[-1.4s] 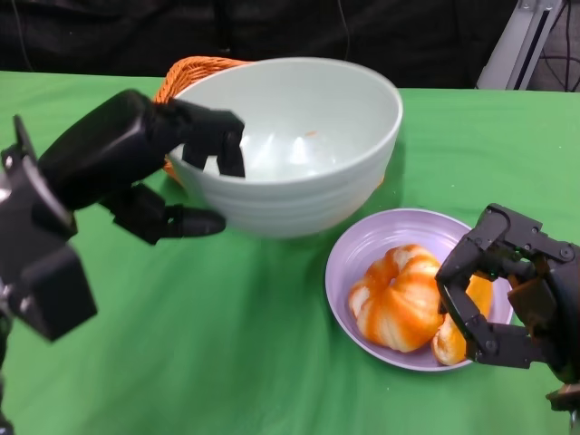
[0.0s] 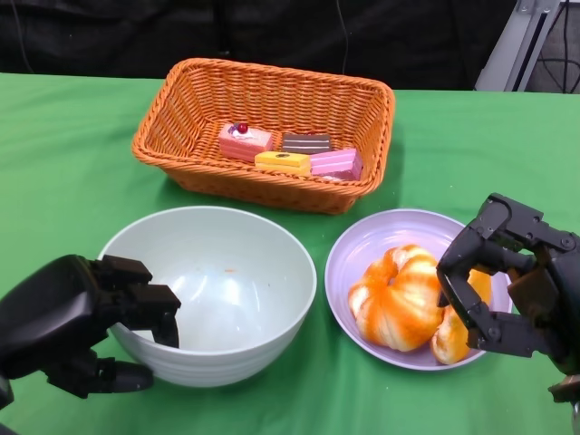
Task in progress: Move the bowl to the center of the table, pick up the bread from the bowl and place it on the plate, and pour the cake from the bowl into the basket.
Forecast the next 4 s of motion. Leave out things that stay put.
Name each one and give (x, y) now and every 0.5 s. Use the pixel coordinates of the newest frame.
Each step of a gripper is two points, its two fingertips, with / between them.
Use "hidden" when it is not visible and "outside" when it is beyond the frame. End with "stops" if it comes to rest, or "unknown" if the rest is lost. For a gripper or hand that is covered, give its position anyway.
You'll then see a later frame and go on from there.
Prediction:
large white bowl: (208, 295) (204, 297) (202, 299) (198, 304) stops
left gripper: (151, 378)/(169, 351) (150, 386)/(167, 363) (141, 397)/(167, 373) (113, 426)/(183, 379) (120, 418)/(218, 326) (155, 339)/(236, 237) (200, 299)/(224, 289) (200, 306)/(215, 304) (201, 317)/(212, 316)
right gripper: (442, 271)/(442, 304) (442, 271)/(442, 304) (442, 271)/(442, 304) (443, 271)/(443, 304) (444, 271)/(444, 304) (443, 271)/(443, 304) (432, 295)/(426, 321) (424, 307)/(416, 337) (420, 313)/(415, 346)

